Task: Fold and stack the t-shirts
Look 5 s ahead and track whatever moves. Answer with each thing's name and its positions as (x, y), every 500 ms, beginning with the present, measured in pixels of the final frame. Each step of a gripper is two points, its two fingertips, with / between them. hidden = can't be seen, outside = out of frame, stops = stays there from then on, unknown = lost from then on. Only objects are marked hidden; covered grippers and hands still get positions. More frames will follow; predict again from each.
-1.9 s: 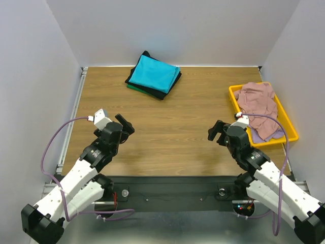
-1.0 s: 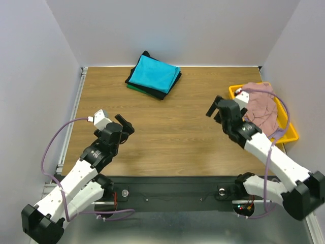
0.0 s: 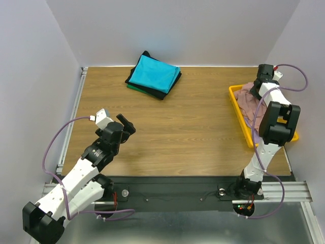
pink printed t-shirt: (258, 108) (247, 95) (235, 82) (206, 81) (172, 109) (176, 120) (180, 121) (180, 120) (178, 116) (179, 105) (172, 115)
robot's left gripper: (117, 133)/(131, 123) (117, 133)/(131, 123) (117, 133)/(132, 123) (116, 132)/(130, 122) (113, 137)/(125, 126) (118, 141)/(131, 130) (132, 122)/(145, 113) (142, 114)/(150, 110) (142, 106)/(142, 106) (123, 94)/(123, 94) (104, 95)/(105, 95)
robot's right gripper: (256, 95)/(258, 97) (264, 90)/(264, 90) (285, 32)/(286, 33) (190, 44)/(190, 44) (183, 85)/(183, 85) (208, 115)/(225, 119) (200, 120)/(218, 122) (197, 119)/(212, 121) (210, 112)/(210, 112) (229, 89)/(229, 89) (230, 90)/(230, 90)

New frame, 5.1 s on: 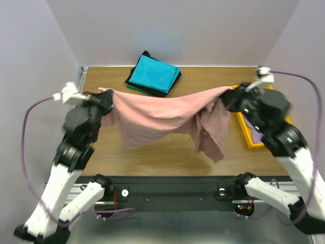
pink printed t-shirt: (170, 118) (170, 119) (169, 120) (169, 120) (169, 119) (169, 119) (168, 122) (155, 133) (155, 134) (155, 133) (152, 131)
robot's left gripper: (111, 90)/(111, 90) (110, 115)/(124, 104) (125, 153)/(138, 143) (131, 151)/(141, 144) (137, 142)/(138, 141) (135, 135)/(135, 135) (115, 123)/(115, 123) (101, 122)/(101, 122) (101, 125)/(101, 125) (101, 125)/(101, 125) (91, 123)/(91, 123)
robot's right gripper: (219, 91)/(219, 91) (196, 108)/(212, 111) (205, 135)/(221, 141) (205, 142)/(219, 149) (203, 143)/(218, 150) (206, 152)/(219, 158) (206, 140)/(218, 145) (206, 141)/(219, 145) (199, 137)/(212, 138) (197, 129)/(199, 129) (218, 109)/(218, 109)

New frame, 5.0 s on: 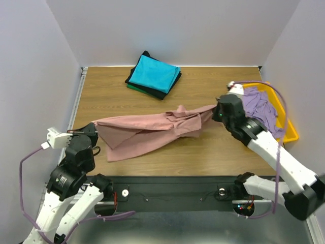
pink printed t-shirt: (151, 130) (166, 146) (170, 150) (170, 150) (170, 149) (169, 149) (166, 145) (166, 145) (163, 143) (161, 139) (161, 126)
robot's left gripper: (92, 123)/(92, 123) (97, 127)/(97, 127) (97, 123)/(97, 123) (101, 121)/(101, 121) (102, 121)/(102, 121) (101, 120)/(101, 120) (98, 117)/(98, 117) (99, 113)/(99, 113) (99, 109)/(99, 109) (97, 107)/(97, 107) (87, 96)/(87, 96)
robot's right gripper: (215, 110)/(215, 110) (233, 135)/(234, 135) (217, 125)/(234, 131) (203, 156)/(218, 160) (205, 155)/(211, 157) (205, 144)/(205, 144) (208, 142)/(213, 143) (202, 151)/(213, 154) (203, 154)/(205, 154) (202, 149)/(202, 149) (225, 95)/(225, 95)

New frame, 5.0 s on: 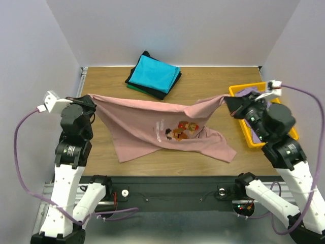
pink printed t-shirt: (161, 126) (180, 106) (178, 136) (172, 140) (168, 142) (168, 142) (168, 146) (169, 150) stops
robot's left gripper: (87, 96)/(87, 96) (61, 88)/(61, 88) (17, 104)/(17, 104) (87, 78)/(87, 78) (107, 102)/(107, 102) (109, 98)/(109, 98) (107, 108)/(107, 108) (107, 124)/(107, 124) (98, 135)/(107, 123) (99, 128)/(108, 114) (111, 125)/(122, 113)
robot's right gripper: (226, 95)/(226, 95) (275, 58)/(275, 58) outside (238, 51)/(238, 51) (213, 90)/(213, 90) (208, 88)/(208, 88) (211, 103)/(211, 103) (217, 122)/(217, 122) (217, 136)/(223, 138) (198, 136)/(214, 138) (187, 141)/(197, 140)

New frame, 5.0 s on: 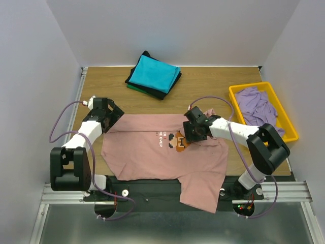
pink printed t-shirt: (169, 151) (168, 151) (168, 151) (168, 151) (168, 151) (167, 150) (167, 148) (170, 135) (170, 132) stops
robot's left gripper: (111, 125)/(122, 113) (111, 127)/(122, 116) (108, 127)/(119, 116) (111, 119)/(122, 108) (109, 123)/(120, 112) (101, 120)/(113, 108) (108, 126)/(120, 115) (110, 111)/(122, 101) (111, 115)/(123, 104) (119, 151)/(133, 143) (119, 151)/(131, 144)
robot's right gripper: (187, 141)/(197, 140) (189, 138)/(191, 138) (185, 136)/(201, 134) (193, 114)/(209, 116) (209, 107)/(224, 110) (198, 111)/(213, 112) (196, 131)/(211, 134) (199, 111)/(214, 115) (204, 115)/(219, 120) (211, 128)/(227, 135) (211, 127)/(227, 134)

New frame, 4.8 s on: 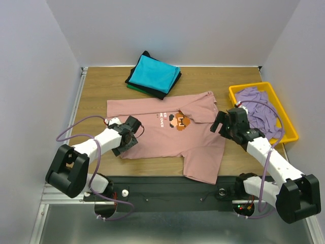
robot's left gripper: (119, 152)/(131, 145) (121, 147)/(132, 141) (125, 147)/(129, 145) (124, 146)/(124, 146) (120, 144)/(121, 143) (116, 145)/(116, 145) (115, 145)/(116, 145) (115, 145)/(115, 145) (115, 145)/(115, 145) (114, 144)/(114, 144) (110, 140)/(110, 139)
robot's right gripper: (211, 127)/(227, 134) (211, 127)/(227, 134) (211, 128)/(227, 135) (211, 130)/(226, 136) (204, 135)/(219, 140) (191, 182)/(209, 177) (196, 183)/(206, 181) (204, 178)/(209, 178) (208, 177)/(208, 177) (202, 165)/(202, 165) (203, 143)/(203, 143)

